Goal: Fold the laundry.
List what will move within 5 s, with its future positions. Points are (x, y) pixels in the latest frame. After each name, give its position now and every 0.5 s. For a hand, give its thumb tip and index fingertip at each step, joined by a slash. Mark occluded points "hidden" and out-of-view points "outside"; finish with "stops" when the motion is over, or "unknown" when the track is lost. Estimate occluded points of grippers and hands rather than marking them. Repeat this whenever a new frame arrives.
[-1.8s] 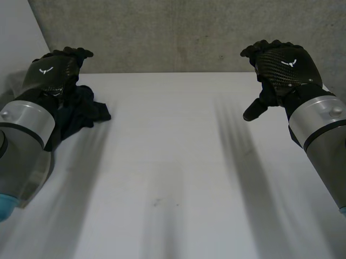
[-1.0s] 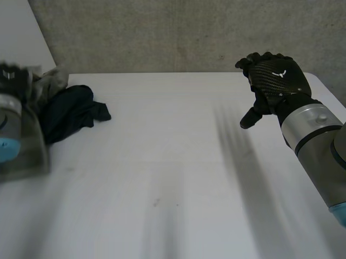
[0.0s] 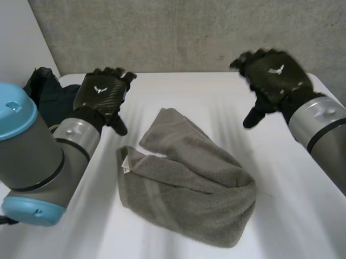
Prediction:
gray towel: (189, 183) (188, 182) (186, 181) (164, 154) (142, 130) (144, 136) (177, 116) (197, 140) (207, 159) (186, 87) (177, 121)
left robot hand: (124, 133)/(135, 76) (132, 139)/(141, 95) (140, 145)/(146, 114) (132, 113)/(143, 83) (121, 85)/(138, 52) (118, 99)/(135, 65) (120, 80)/(131, 54) (126, 108)/(137, 81) (130, 130)/(143, 100) outside (131, 154)/(140, 132)
right robot hand: (246, 126)/(231, 66) (244, 148)/(227, 107) (243, 171)/(224, 147) (243, 144)/(223, 110) (232, 121)/(212, 77) (189, 150)/(173, 117) (230, 108)/(215, 80) (234, 126)/(210, 93) (226, 135)/(202, 106) outside (240, 173)/(223, 152)

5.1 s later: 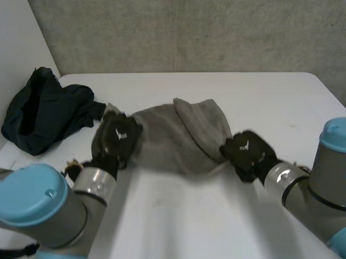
gray towel: (177, 138) (174, 145) (174, 145) (174, 146) (175, 147) (175, 148) (176, 147) (178, 146) (178, 147) (179, 134) (183, 107)
left robot hand: (131, 154)/(140, 132) (99, 162)/(107, 113) (106, 171)/(116, 133) (113, 162)/(122, 139) (111, 163)/(123, 130) (120, 168)/(131, 138) (117, 158)/(124, 137) (99, 140)/(104, 121) (97, 133)/(102, 115) (80, 117)/(86, 99) (63, 86)/(70, 67)
right robot hand: (240, 173)/(223, 152) (249, 170)/(236, 148) (251, 172)/(237, 150) (251, 174)/(238, 151) (243, 177)/(231, 157) (239, 179)/(227, 161) (249, 181)/(233, 155) (265, 183)/(243, 145) (249, 191)/(236, 161) (265, 158)/(253, 133) (301, 83)/(287, 61)

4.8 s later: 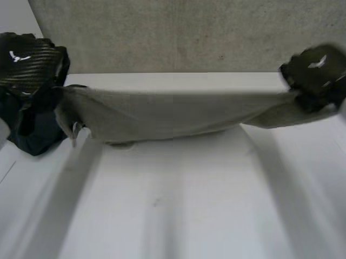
gray towel: (181, 113) (185, 96) (186, 95) (183, 118) (186, 137) (185, 137) (185, 138) (188, 170) (187, 167) (185, 153) (184, 150)
left robot hand: (56, 100)/(63, 81) (75, 66)/(82, 46) (91, 75)/(99, 54) (101, 141)/(111, 117) (98, 170)/(109, 137) (92, 164)/(95, 139) (88, 159)/(93, 145) (97, 196)/(107, 179) (107, 173)/(117, 153) (115, 135)/(126, 110) (109, 129)/(122, 100)
right robot hand: (302, 101)/(285, 78) (301, 56)/(289, 34) (292, 62)/(281, 42) (276, 137)/(263, 117) (281, 165)/(271, 147) (283, 166)/(275, 150) (287, 171)/(276, 153) (317, 200)/(296, 182) (308, 170)/(289, 148) (288, 125)/(276, 98) (286, 133)/(272, 101)

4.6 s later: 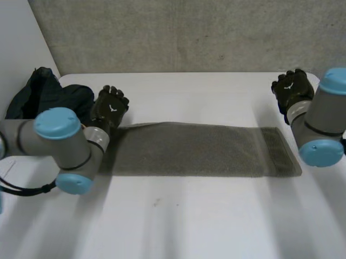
gray towel: (184, 150) (184, 150) (184, 150) (184, 150) (183, 149) (183, 149) (203, 152) (217, 155) (208, 161) (203, 163) (202, 164)
left robot hand: (117, 127)/(128, 102) (107, 130)/(120, 100) (97, 133)/(113, 98) (88, 137)/(105, 96) (84, 130)/(96, 103) (82, 139)/(95, 103) (80, 145)/(94, 106) (87, 141)/(99, 96) (120, 138)/(134, 87) (145, 156)/(163, 108) (160, 168)/(178, 123)
right robot hand: (284, 116)/(273, 87) (287, 138)/(272, 104) (290, 160)/(271, 121) (293, 181)/(270, 138) (295, 184)/(273, 139) (288, 182)/(271, 148) (315, 164)/(304, 142) (269, 146)/(256, 127) (203, 156)/(182, 130) (239, 173)/(224, 151) (261, 178)/(252, 155)

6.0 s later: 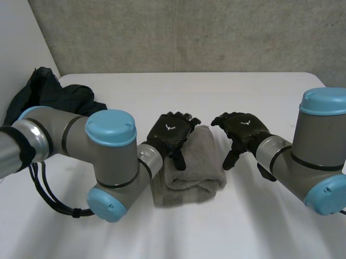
gray towel: (187, 169) (185, 169) (183, 169) (181, 169) (177, 166) (204, 140) (276, 117) (320, 112) stops
dark green shorts: (51, 111) (51, 111) (51, 111) (51, 111) (51, 111) (51, 111) (51, 111) (51, 111) (51, 111) (53, 111) (77, 122)
left robot hand: (182, 168)/(200, 122) (171, 150)/(190, 98) (160, 132)/(180, 75) (149, 119)/(169, 58) (150, 125)/(170, 65) (151, 131)/(171, 72) (152, 138)/(171, 82) (145, 133)/(161, 77) (86, 111)/(96, 76) (70, 99)/(78, 79) (83, 116)/(92, 93)
right robot hand: (226, 168)/(212, 124) (227, 177)/(214, 132) (228, 186)/(216, 141) (223, 197)/(212, 152) (207, 181)/(201, 150) (227, 141)/(223, 120) (295, 121)/(296, 97) (333, 126)/(340, 97) (258, 111)/(234, 64) (260, 132)/(236, 83) (246, 159)/(223, 112)

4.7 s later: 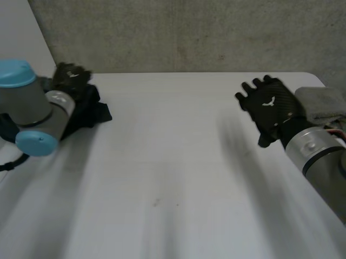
dark green shorts: (55, 111) (91, 130) (127, 149) (171, 145) (200, 141) (200, 141) (202, 137) (193, 138) (195, 150) stops
left robot hand: (82, 97)/(90, 76) (83, 129)/(93, 105) (84, 161)/(96, 134) (84, 174)/(93, 130) (100, 169)/(108, 121) (132, 161)/(147, 133) (135, 147)/(147, 126) (116, 135)/(131, 106) (118, 174)/(133, 134) (133, 163)/(143, 144) (134, 162)/(144, 146)
right robot hand: (262, 145)/(237, 96) (234, 169)/(214, 122) (207, 192)/(192, 149) (241, 136)/(229, 107) (265, 122)/(253, 88) (236, 203)/(220, 158) (243, 164)/(230, 141) (252, 122)/(239, 100) (251, 163)/(238, 139) (251, 173)/(236, 150) (250, 173)/(236, 150)

